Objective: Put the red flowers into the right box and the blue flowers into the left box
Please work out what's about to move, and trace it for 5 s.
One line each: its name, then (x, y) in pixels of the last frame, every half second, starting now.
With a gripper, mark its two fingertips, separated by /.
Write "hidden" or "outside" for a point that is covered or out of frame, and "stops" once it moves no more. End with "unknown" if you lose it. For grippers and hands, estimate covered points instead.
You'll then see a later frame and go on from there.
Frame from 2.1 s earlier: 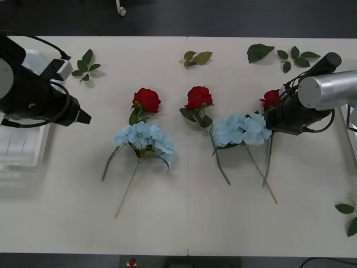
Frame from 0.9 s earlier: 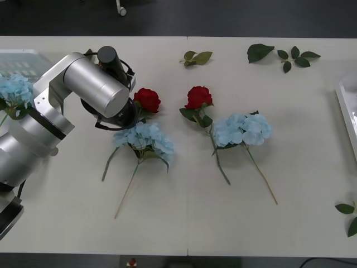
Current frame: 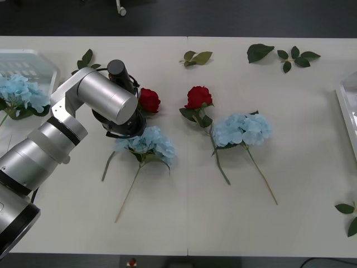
red rose: (135, 125) (131, 124) (134, 119) (141, 98) (149, 77) (156, 62) (163, 58) (170, 53) stops
robot's left gripper: (139, 131)/(123, 127) (131, 129)/(130, 129) (131, 123)/(131, 123) (122, 88)/(122, 88) (135, 87)/(135, 87) (147, 68)/(147, 68) (167, 54)/(167, 54) stops
robot's right gripper: outside outside (356, 107)/outside (311, 99)/(335, 91) (271, 111)/(296, 101) (236, 127)/(257, 118) (249, 117)/(266, 117) (266, 116)/(270, 114) (239, 113)/(244, 108) (183, 114)/(192, 109) (159, 108)/(171, 102)

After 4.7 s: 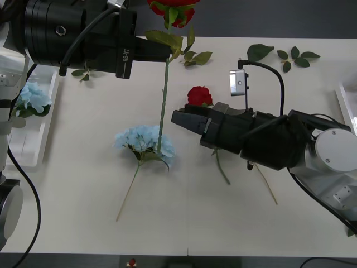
red rose: (170, 53) (170, 53) (170, 53) (173, 52) (183, 51) (224, 51) (319, 50) hidden hidden hidden hidden
robot's left gripper: (168, 52)/(168, 53) (168, 52)/(168, 53) (168, 52)/(168, 53) (170, 46)/(165, 58) (174, 35)/(162, 67) (133, 44)/(123, 72) (89, 99)/(67, 103) (96, 147)/(71, 136) (113, 176)/(89, 160) (131, 190)/(109, 173) (143, 188)/(121, 170)
robot's right gripper: (172, 112)/(182, 107) (146, 106)/(159, 101) (145, 97)/(145, 97) (146, 95)/(146, 95) (152, 96)/(152, 95) (215, 98)/(216, 98) (321, 98)/(322, 98) outside outside outside outside

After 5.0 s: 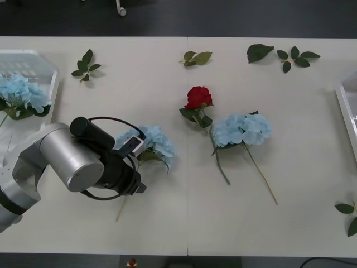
blue hydrangea: (143, 159) (143, 159) (145, 159) (129, 127) (66, 82) (17, 47) (13, 63) (10, 78) (9, 83) stops
blue hydrangea: (244, 145) (244, 145) (244, 145) (244, 145) (244, 145) (244, 145) (244, 145) (244, 145) (245, 143) (259, 125) (260, 86)
robot's left gripper: (143, 188)/(121, 170) (143, 183)/(132, 175) (136, 177)/(136, 177) (117, 147)/(117, 147) (61, 111)/(61, 111) (0, 81)/outside outside outside outside outside outside
robot's right gripper: outside outside (332, 116)/outside (289, 132)/(313, 117) (255, 143)/(276, 129) (254, 155)/(273, 141) (245, 159)/(264, 146) (248, 159)/(262, 150) (252, 156)/(253, 156) (264, 144)/(264, 144) (279, 79)/(279, 79)

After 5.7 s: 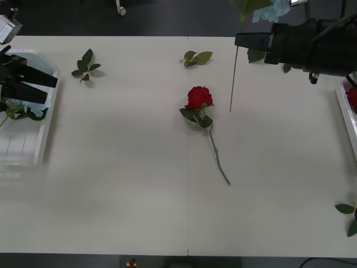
blue hydrangea: (254, 27) (223, 22) (205, 23) (205, 23) (206, 23) (204, 23) (185, 22) (96, 18) (24, 15) hidden hidden
robot's left gripper: (47, 97)/(57, 84) (120, 92)/(126, 81) (173, 84)/(172, 77) (196, 91)/(191, 86) (195, 86)/(195, 86) (195, 86)/(195, 85) (178, 82)/(178, 82) (73, 66)/(73, 66) outside outside outside
robot's right gripper: (234, 36)/(234, 36) (206, 21)/(206, 21) (186, 24)/(186, 24) (185, 26)/(185, 26) (186, 24)/(186, 24) (190, 22)/(191, 23) (215, 33)/(223, 29) (241, 75)/(245, 61) (235, 89)/(254, 82) (227, 101)/(250, 90) (213, 112)/(234, 97)

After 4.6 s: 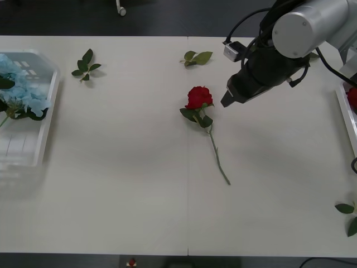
red rose: (203, 125) (203, 125) (203, 125) (203, 125) (203, 125) (203, 125) (203, 125) (198, 128) (269, 110) (330, 79) hidden
robot's left gripper: outside outside outside outside outside outside (45, 119)/(48, 85) (74, 112)/(76, 78) (75, 108)/(77, 74) stops
robot's right gripper: (224, 103)/(247, 91) (211, 113)/(232, 97) (206, 127)/(227, 112) (207, 135)/(227, 121) (204, 137)/(223, 123) (201, 137)/(216, 126) (204, 140)/(212, 134) (207, 138)/(207, 138) (259, 129)/(259, 129) outside outside

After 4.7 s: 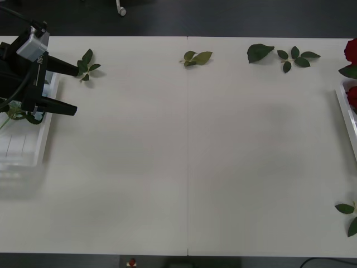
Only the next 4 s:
robot's right gripper: outside outside outside outside outside (351, 102)/outside (321, 93)/(326, 75) (261, 88)/(259, 65) (234, 95)/(229, 73)

